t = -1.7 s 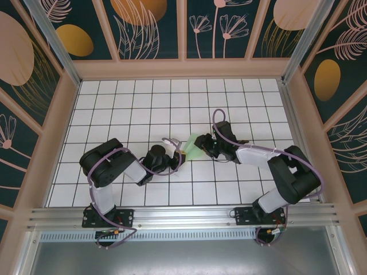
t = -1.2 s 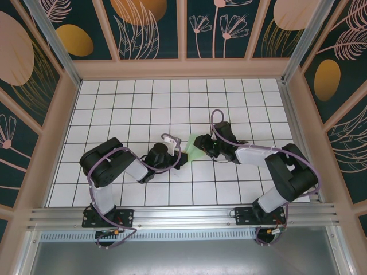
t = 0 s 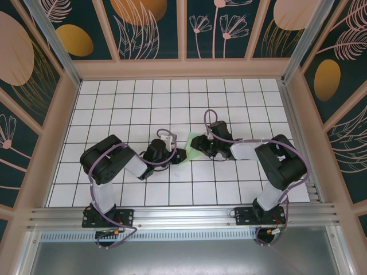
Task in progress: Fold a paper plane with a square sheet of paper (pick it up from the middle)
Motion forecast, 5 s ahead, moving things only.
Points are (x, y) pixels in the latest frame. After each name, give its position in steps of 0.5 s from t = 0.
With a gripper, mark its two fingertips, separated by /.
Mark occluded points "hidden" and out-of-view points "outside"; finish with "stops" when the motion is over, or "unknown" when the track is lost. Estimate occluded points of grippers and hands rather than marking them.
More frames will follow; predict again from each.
robot's left gripper: (186, 153)/(188, 153) (187, 153)/(188, 153) (184, 152)/(188, 151) (183, 149)/(187, 148) (186, 150)/(189, 149) (186, 149)/(188, 148) (185, 151)/(187, 151) (179, 148)/(182, 147) (179, 146)/(182, 145) (183, 148)/(184, 148) (184, 149)/(186, 148)

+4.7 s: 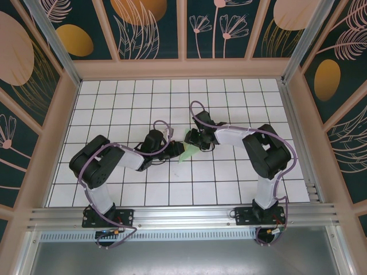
robot's right gripper: (189, 143)/(197, 146) (189, 143)/(197, 146) (189, 143)/(197, 146) (189, 143)/(197, 146) (189, 143)/(197, 146) (189, 143)/(197, 146) (189, 143)/(197, 146) (188, 141)/(196, 143) (189, 139)/(193, 141) (190, 142)/(190, 142) (188, 144)/(188, 144)

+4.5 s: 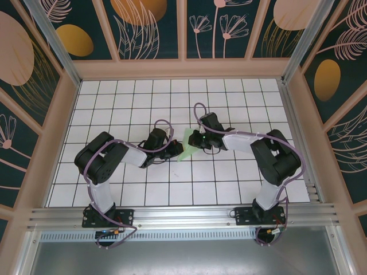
robot's right gripper: (190, 142)/(190, 142) (188, 144)/(188, 144) (188, 146)/(189, 146) (187, 145)/(187, 145) (187, 147)/(187, 147) (189, 145)/(189, 145) (188, 146)/(189, 146) (185, 148)/(185, 148) (184, 149)/(185, 149) (187, 147)/(188, 147) (189, 145)/(189, 145)

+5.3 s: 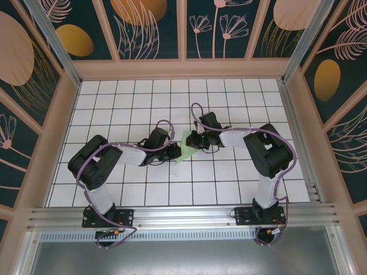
robot's right gripper: (187, 144)/(187, 144) (189, 142)/(189, 142) (192, 137)/(192, 137) (185, 143)/(185, 143) (193, 137)/(193, 138) (185, 141)/(185, 141) (186, 147)/(186, 147) (192, 140)/(193, 140) (203, 130)/(203, 130) (199, 130)/(199, 130) (188, 144)/(188, 144)

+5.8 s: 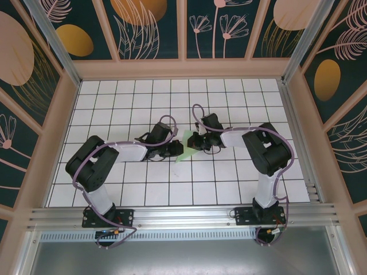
robot's left gripper: (182, 150)/(183, 150) (182, 155)/(184, 155) (181, 155)/(183, 155) (178, 158)/(179, 158) (176, 161)/(177, 161) (174, 163)/(175, 163) (178, 155)/(179, 155) (181, 152)/(182, 152) (184, 151)/(185, 151) (176, 161)/(177, 161) (178, 152)/(179, 152)

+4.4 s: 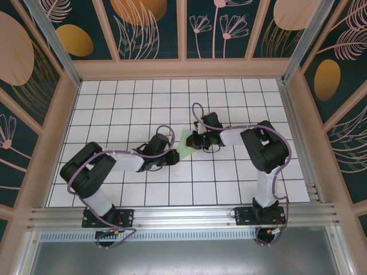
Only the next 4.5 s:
robot's right gripper: (187, 145)/(187, 145) (187, 145)/(187, 145) (187, 145)/(187, 145) (186, 145)/(186, 145) (183, 151)/(183, 151) (183, 152)/(183, 152) (182, 151)/(182, 151) (181, 150)/(181, 150) (186, 144)/(186, 144) (195, 131)/(195, 131)

